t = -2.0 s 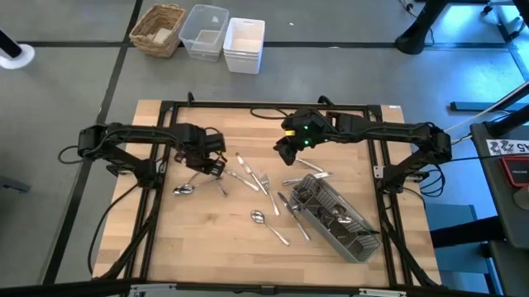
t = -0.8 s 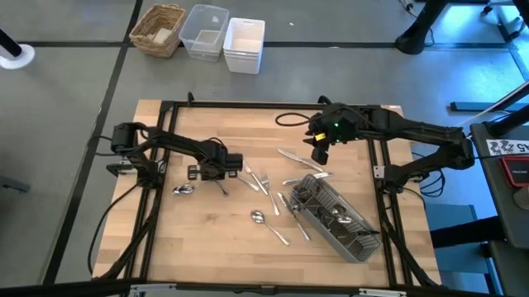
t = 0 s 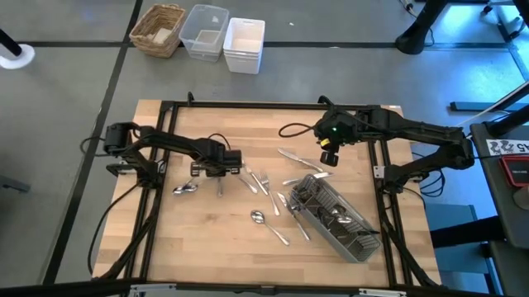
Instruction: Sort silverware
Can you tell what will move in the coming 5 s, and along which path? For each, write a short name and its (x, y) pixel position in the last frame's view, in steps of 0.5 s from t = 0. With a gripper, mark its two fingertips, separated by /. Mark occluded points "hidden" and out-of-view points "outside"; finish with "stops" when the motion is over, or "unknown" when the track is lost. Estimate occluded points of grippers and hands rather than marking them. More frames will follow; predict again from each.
silver fork: (218, 175) (243, 166) (273, 146) (302, 162) (314, 185) (316, 191) (312, 191) (308, 193) stops
robot's left gripper: (219, 173)/(219, 173) (242, 167)/(243, 167) (278, 145)/(278, 145) (301, 162)/(301, 162) (317, 190)/(318, 190) (317, 194)/(318, 197) (317, 188)/(318, 195) (292, 147)/(294, 152) (264, 132)/(266, 136) (248, 116)/(250, 119) (238, 114)/(241, 117)
robot's right gripper: (318, 142)/(320, 136) (318, 141)/(320, 135) (320, 139)/(322, 132) (332, 130)/(334, 123) (339, 127)/(342, 120) (339, 129)/(341, 122) (336, 146)/(338, 139) (331, 157)/(332, 151) (317, 155)/(319, 150) (305, 161)/(307, 157) (301, 165)/(303, 161)

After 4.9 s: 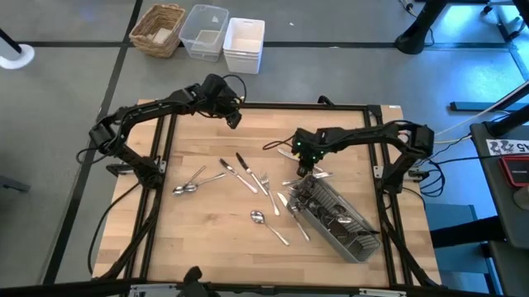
robot's left gripper: (239, 113)/(242, 116) (237, 117)/(240, 119) (237, 117)/(240, 119) (237, 117)/(240, 119) (238, 115)/(241, 118) (238, 115)/(241, 118) (240, 117)/(242, 120) (242, 121)/(245, 124) stops
robot's right gripper: (301, 165)/(303, 160) (300, 162)/(302, 157) (300, 158)/(302, 153) (298, 159)/(300, 154) (300, 160)/(301, 159) (298, 160)/(299, 158) (294, 161)/(294, 161) (294, 162)/(294, 161) (293, 166)/(293, 166) (296, 170)/(298, 164) (296, 171)/(299, 164)

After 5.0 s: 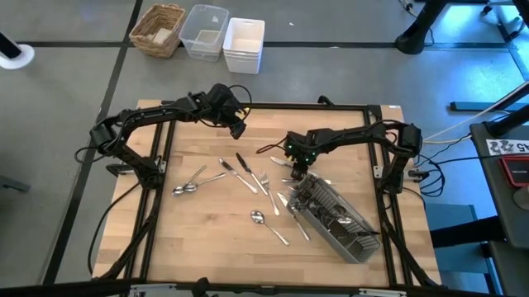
robot's left gripper: (243, 123)/(246, 126) (243, 123)/(246, 126) (243, 123)/(246, 126) (243, 123)/(246, 126) (243, 123)/(246, 126) (244, 122)/(246, 125) (244, 122)/(246, 125) (244, 122)/(246, 125) (245, 123)/(247, 126) (253, 140)/(253, 145) (247, 139)/(247, 143)
robot's right gripper: (296, 170)/(299, 164) (296, 171)/(298, 165) (291, 172)/(294, 166) (296, 170)/(299, 163) (296, 168)/(298, 165) (293, 166)/(293, 166) (286, 164)/(286, 163) (288, 164)/(288, 164) (289, 169)/(293, 162) (292, 168)/(293, 165) (291, 169)/(292, 169)

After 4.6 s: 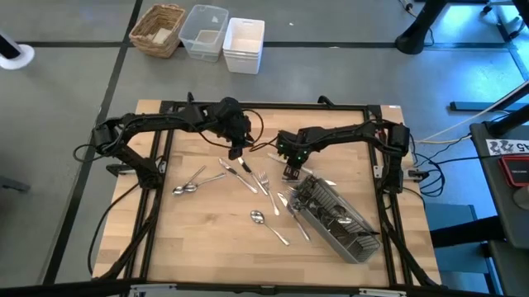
silver table knife: (290, 163) (285, 164) (280, 164) (277, 164) (277, 164) (277, 164) (277, 164) (278, 159) stops
robot's left gripper: (254, 141)/(253, 145) (245, 139)/(245, 143) (243, 153)/(243, 156) (252, 151)/(252, 155) (259, 159)/(259, 163) (263, 158)/(262, 163) (263, 159)/(262, 164) (261, 154)/(261, 155) (260, 153)/(260, 153) stops
robot's right gripper: (292, 168)/(293, 165) (291, 169)/(292, 169) (279, 164)/(280, 163) (279, 159)/(279, 159) (294, 146)/(294, 146) (298, 134)/(298, 134) (295, 131)/(295, 131) (294, 132)/(294, 132) (293, 146)/(293, 146) (300, 165)/(302, 159) (297, 168)/(299, 161)

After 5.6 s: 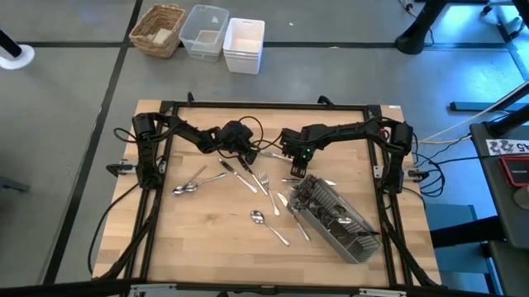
silver table knife: (279, 157) (279, 157) (279, 157) (273, 159) (269, 160) (267, 164) (266, 167) (262, 168) (257, 165) (251, 161) (266, 150)
robot's left gripper: (258, 151)/(258, 151) (258, 151)/(258, 151) (259, 151)/(259, 151) (262, 151)/(263, 151) (271, 154)/(271, 158) (269, 165)/(268, 170) (269, 164)/(269, 169) (267, 169)/(266, 174) (267, 171)/(267, 172) (267, 162)/(267, 162) (271, 146)/(271, 147)
robot's right gripper: (299, 165)/(300, 161) (299, 166)/(301, 159) (298, 166)/(299, 163) (296, 166)/(297, 162) (291, 168)/(292, 165) (288, 172)/(289, 168) (284, 174)/(286, 171) (282, 176)/(283, 174) (281, 173)/(283, 171) (287, 161)/(289, 156) (301, 119)/(304, 112)

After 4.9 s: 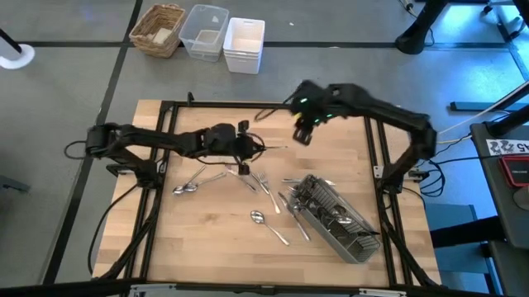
silver table knife: (260, 148) (291, 156) (326, 189) (329, 208) (334, 221) (335, 224) (335, 224) (338, 226) stops
robot's left gripper: (267, 150)/(267, 150) (298, 151)/(298, 152) (342, 194)/(342, 194) (343, 211)/(343, 211) (338, 212)/(337, 212) (337, 216)/(336, 215) (339, 220)/(336, 218) (343, 223)/(341, 221) stops
robot's right gripper: (295, 127)/(298, 120) (335, 101)/(340, 95) (357, 117)/(358, 112) (355, 118)/(357, 113) (343, 120)/(345, 115) (339, 122)/(341, 117) (339, 122)/(341, 117) (339, 125)/(341, 120) (339, 145)/(338, 140) (331, 188)/(328, 180) (323, 203)/(319, 195)

